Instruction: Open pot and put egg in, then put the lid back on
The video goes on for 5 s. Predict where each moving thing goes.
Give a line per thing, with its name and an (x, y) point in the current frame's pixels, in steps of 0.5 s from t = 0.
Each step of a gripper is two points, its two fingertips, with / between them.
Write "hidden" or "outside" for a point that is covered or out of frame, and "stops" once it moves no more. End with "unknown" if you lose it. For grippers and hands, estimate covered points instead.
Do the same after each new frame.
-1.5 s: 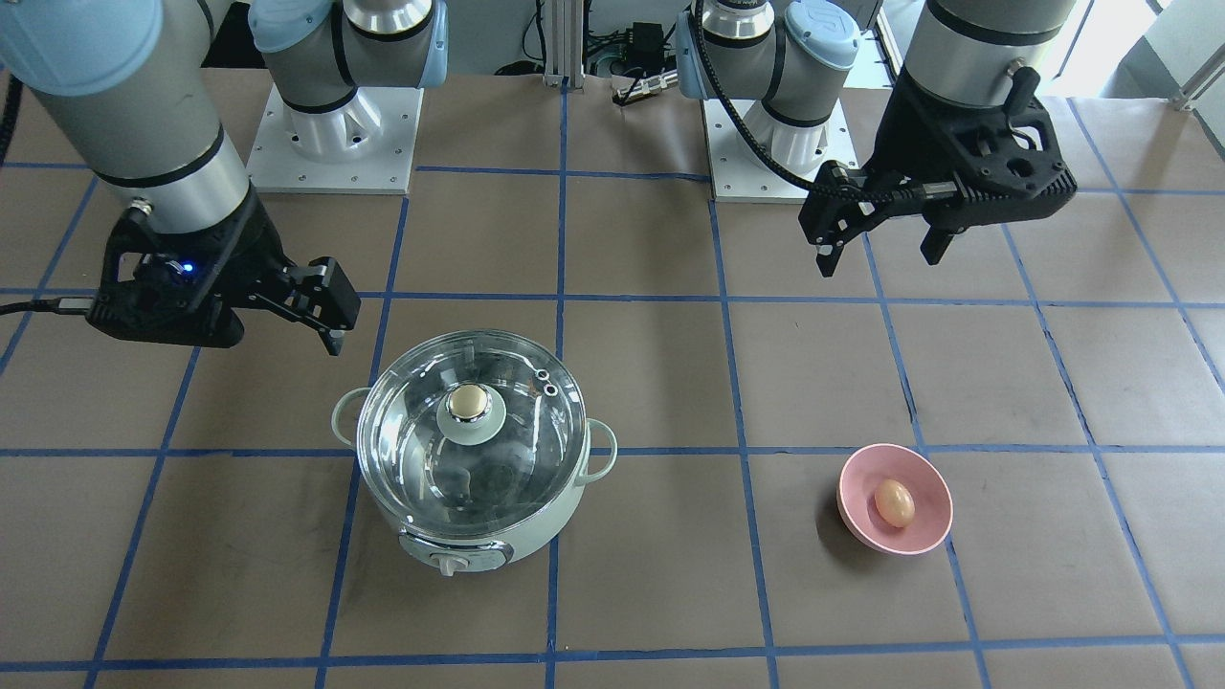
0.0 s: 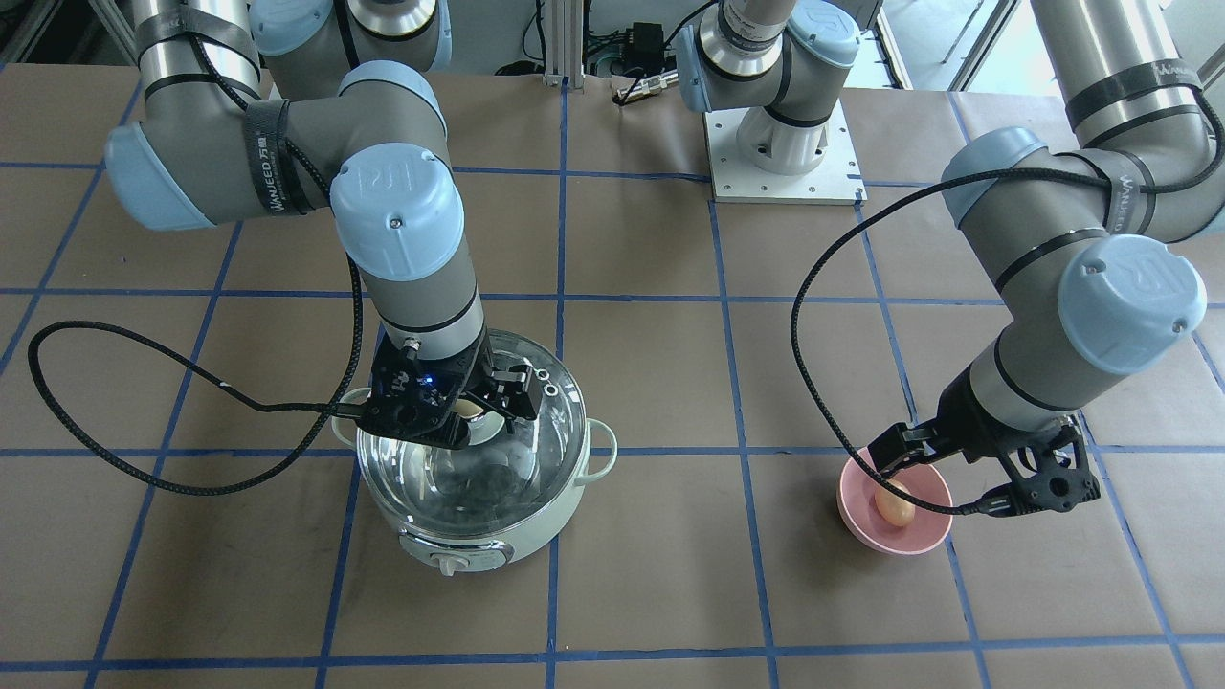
glass pot lid: (473, 429) (473, 429) (399, 419) (300, 407) (201, 395) (163, 392) (125, 391) (88, 389) stops
robot's left gripper: (962, 455)/(885, 471) (961, 486)/(886, 501) (937, 500)/(867, 514) (936, 504)/(867, 518) (932, 499)/(865, 513) (923, 491)/(857, 505) (918, 489)/(853, 502) (918, 487)/(853, 501) (916, 488)/(852, 502) (910, 491)/(851, 504) (906, 494)/(855, 504)
robot's right gripper: (509, 428)/(431, 414) (494, 427)/(450, 419) (484, 426)/(439, 418) (402, 407)/(353, 399) (223, 382)/(168, 377) (107, 364)/(47, 362) (101, 368)/(41, 367) (108, 374)/(49, 375) stops

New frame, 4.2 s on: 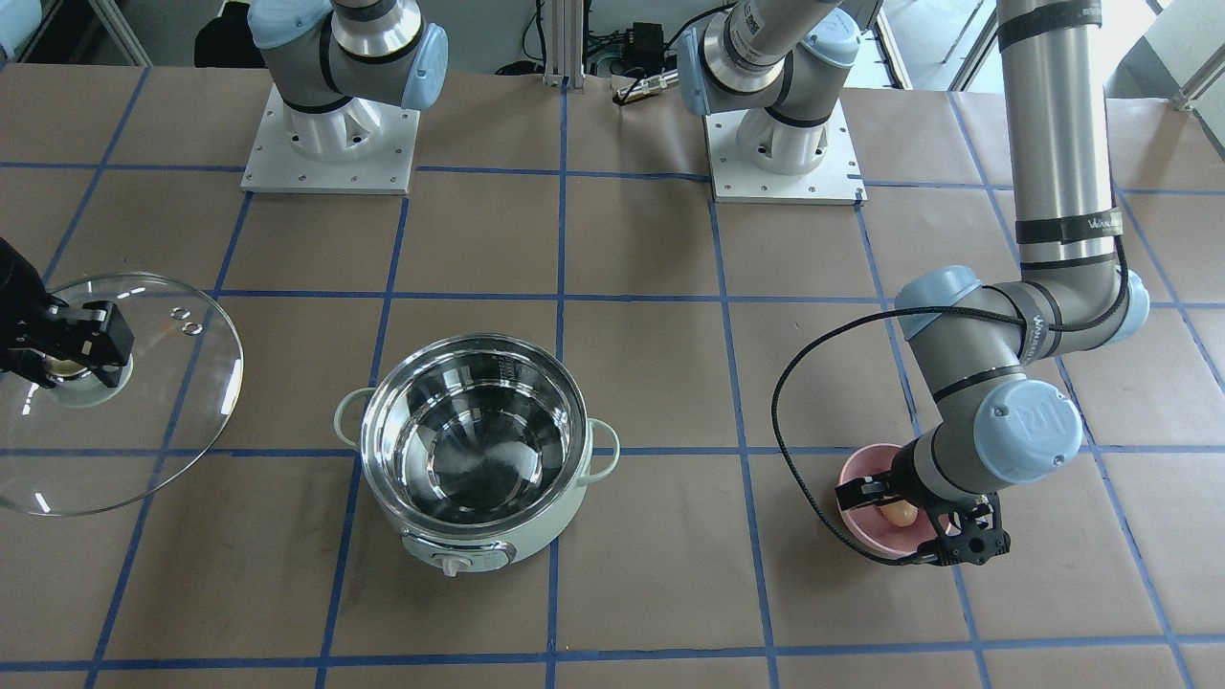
glass pot lid: (90, 392) (90, 392) (90, 392) (93, 395) (97, 399) (100, 403) (103, 408) (103, 412) (104, 416) (108, 420) (111, 424)
brown egg: (898, 507) (893, 508) (889, 509) (898, 493) (911, 472) (886, 447) (727, 406) (597, 401) (501, 414) (500, 433) (500, 444)
robot's left gripper: (916, 488)/(851, 502) (910, 492)/(851, 504) (904, 494)/(858, 504) (903, 496)/(870, 503) (922, 488)/(888, 496) (915, 427)/(876, 435) (759, 384)/(717, 389) (571, 390)/(526, 391) (522, 405)/(481, 405) (517, 427)/(477, 428) (509, 431)/(471, 432)
robot's right gripper: (114, 380)/(55, 381) (116, 382)/(58, 384) (114, 379)/(55, 382) (117, 382)/(59, 385) (122, 387)/(65, 390) (126, 392)/(70, 394) (130, 397)/(74, 400) (128, 403)/(72, 406) (130, 404)/(74, 407) (134, 412)/(79, 415) (136, 416)/(81, 419)

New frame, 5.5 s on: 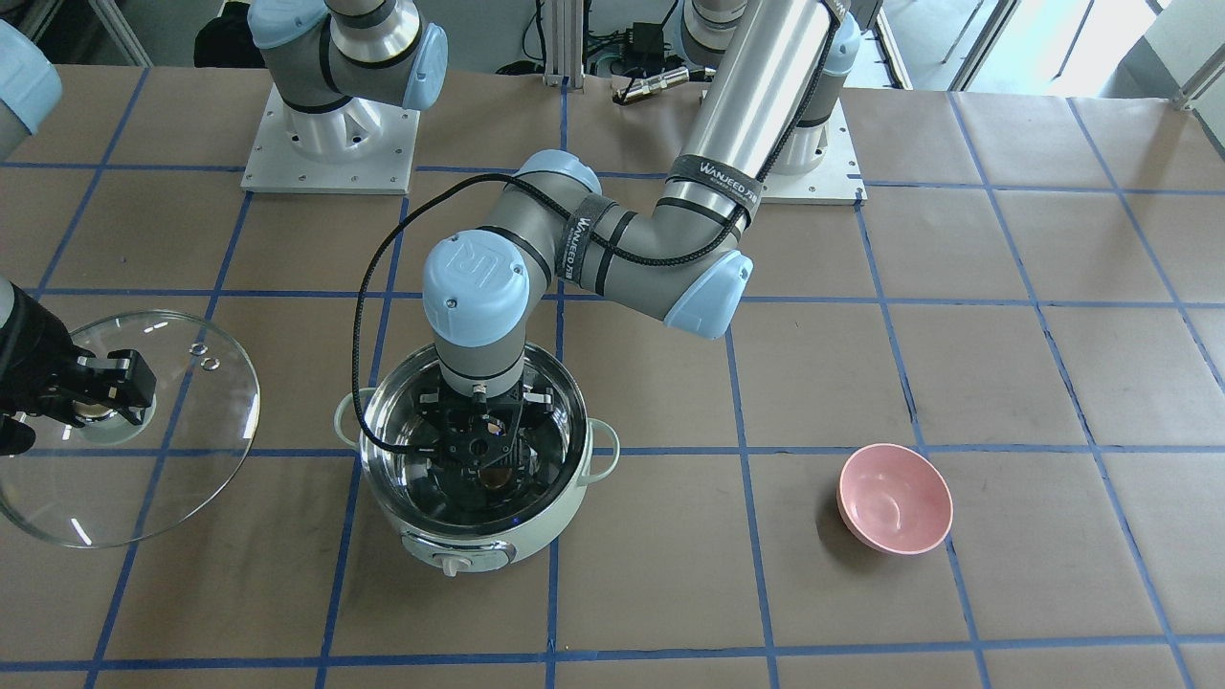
glass pot lid: (115, 429) (129, 427) (144, 426) (217, 423) (320, 415) (385, 407) (438, 421) (469, 430) stops
robot's left gripper: (507, 437)/(469, 437) (513, 434)/(456, 435) (525, 393)/(442, 391) (637, 369)/(544, 370) (822, 321)/(729, 325) (861, 284)/(766, 286) (864, 270)/(768, 265) stops
robot's right gripper: (141, 419)/(87, 422) (146, 422)/(92, 425) (144, 417)/(89, 419) (238, 416)/(183, 416) (365, 401)/(314, 399) (436, 408)/(388, 405) (475, 417)/(429, 415) (488, 423)/(443, 421) stops

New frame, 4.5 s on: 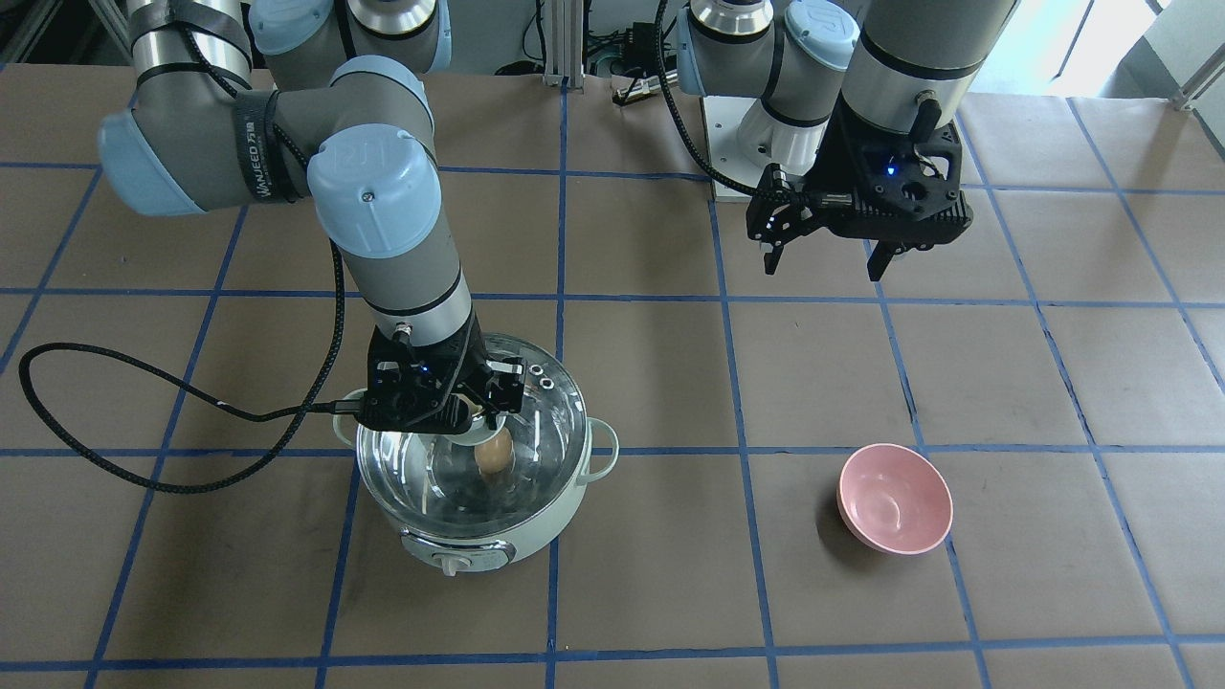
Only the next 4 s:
robot's right gripper: (493, 429)/(449, 427) (493, 429)/(449, 427) (493, 428)/(449, 426) (492, 422)/(447, 422) (491, 405)/(406, 406) (362, 370)/(263, 367) (226, 316)/(115, 311) (220, 290)/(109, 284) (276, 281)/(168, 282)

